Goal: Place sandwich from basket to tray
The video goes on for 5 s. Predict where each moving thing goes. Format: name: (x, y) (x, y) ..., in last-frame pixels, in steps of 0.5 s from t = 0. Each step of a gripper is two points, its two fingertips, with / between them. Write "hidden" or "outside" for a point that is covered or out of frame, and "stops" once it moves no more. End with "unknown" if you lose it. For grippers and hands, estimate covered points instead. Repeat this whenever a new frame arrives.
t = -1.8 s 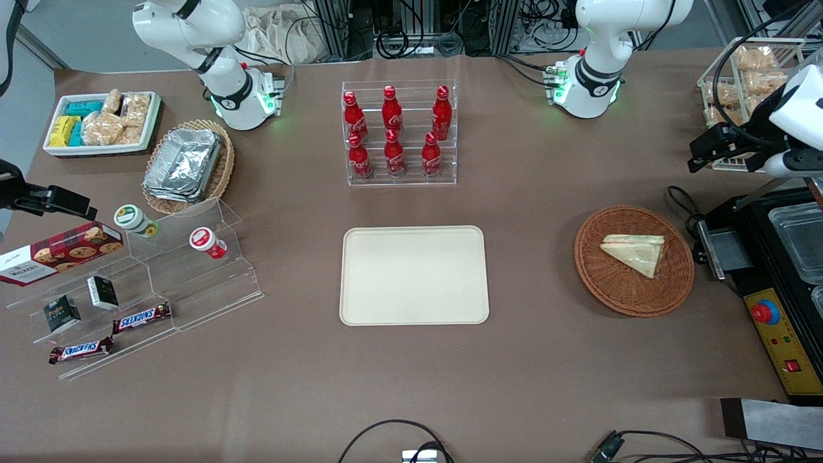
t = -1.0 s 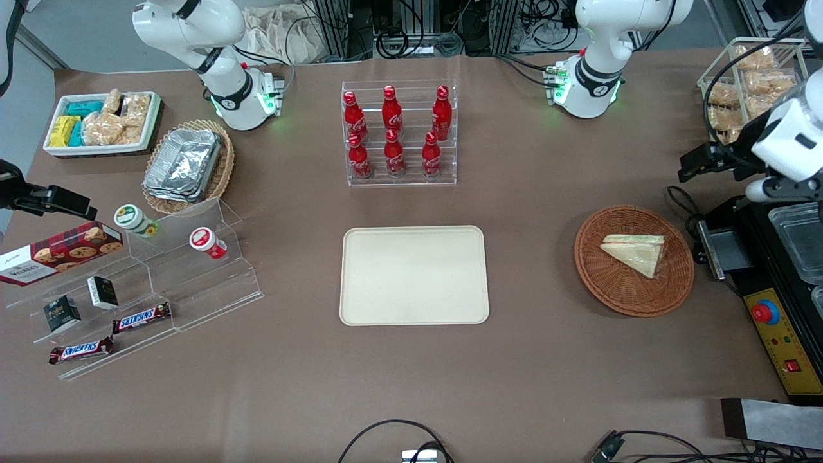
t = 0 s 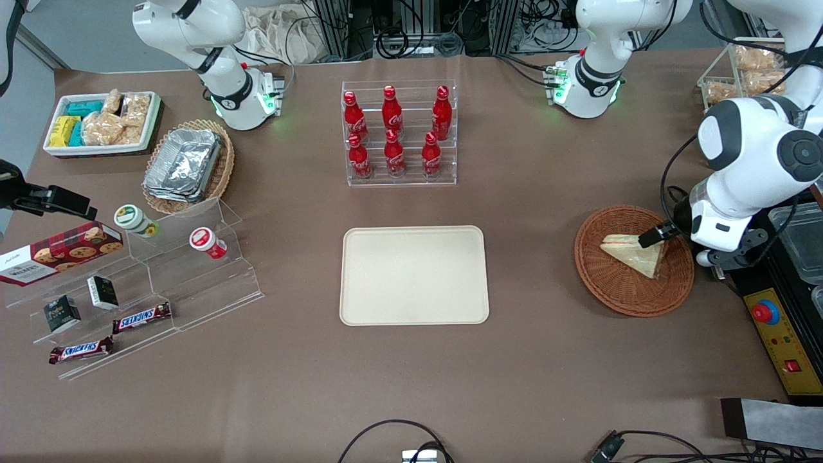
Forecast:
wrapped triangular sandwich: (637, 253) (637, 253) (637, 253) (637, 253) (634, 254) (632, 254) (629, 255) (626, 252) (611, 247) (576, 241) (535, 236)
gripper: (643, 244)/(675, 228) (657, 249)/(683, 227) (650, 259)/(670, 235) (645, 264)/(664, 239) (642, 266)/(660, 241) (639, 264)/(653, 245) (638, 259)/(642, 254) (640, 256)/(644, 252) (623, 245)/(629, 243) (567, 233)/(576, 234) (533, 224)/(542, 225)

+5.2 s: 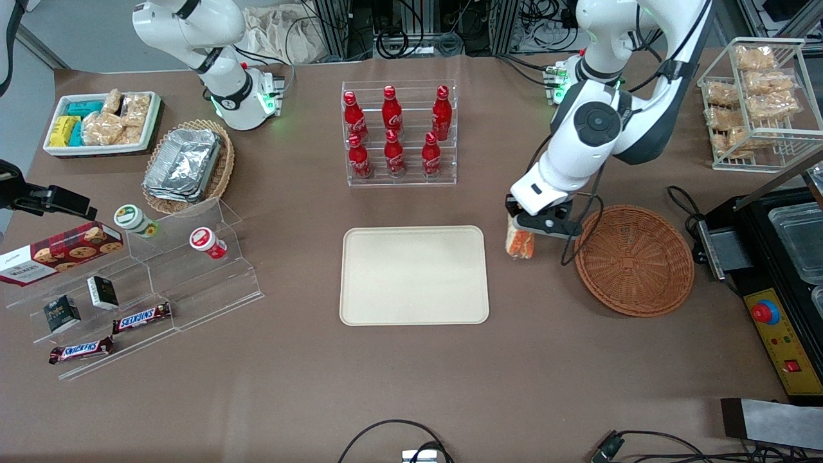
wrapped triangular sandwich: (519, 234) (493, 244) (466, 253) (454, 259) stops
gripper: (518, 224)/(527, 226) (481, 230)/(490, 232) (461, 246)/(469, 248) (449, 255)/(457, 256) (448, 259)/(456, 260) (445, 259)/(460, 261) (442, 262)/(473, 265) (447, 272)/(482, 272) (471, 282)/(512, 274) (501, 294)/(543, 281) (554, 278)/(601, 270)

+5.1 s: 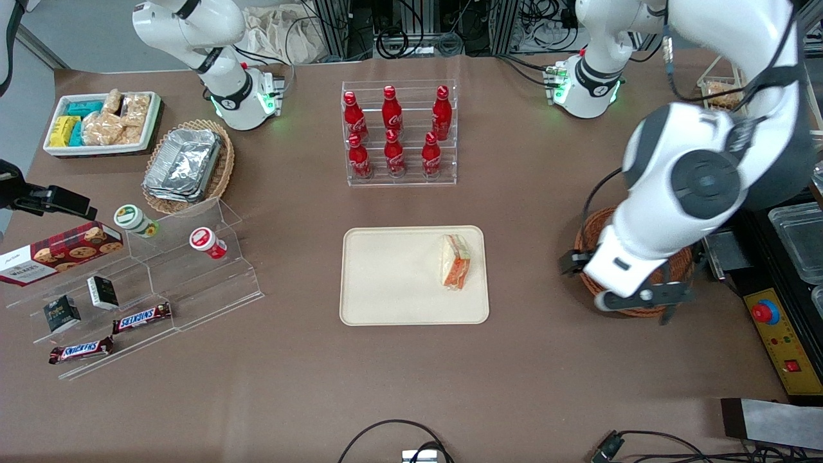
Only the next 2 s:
gripper: (572, 273)/(620, 267) (655, 221)/(710, 221) (696, 172)/(756, 170) (708, 170)/(766, 166) (708, 172)/(764, 169)

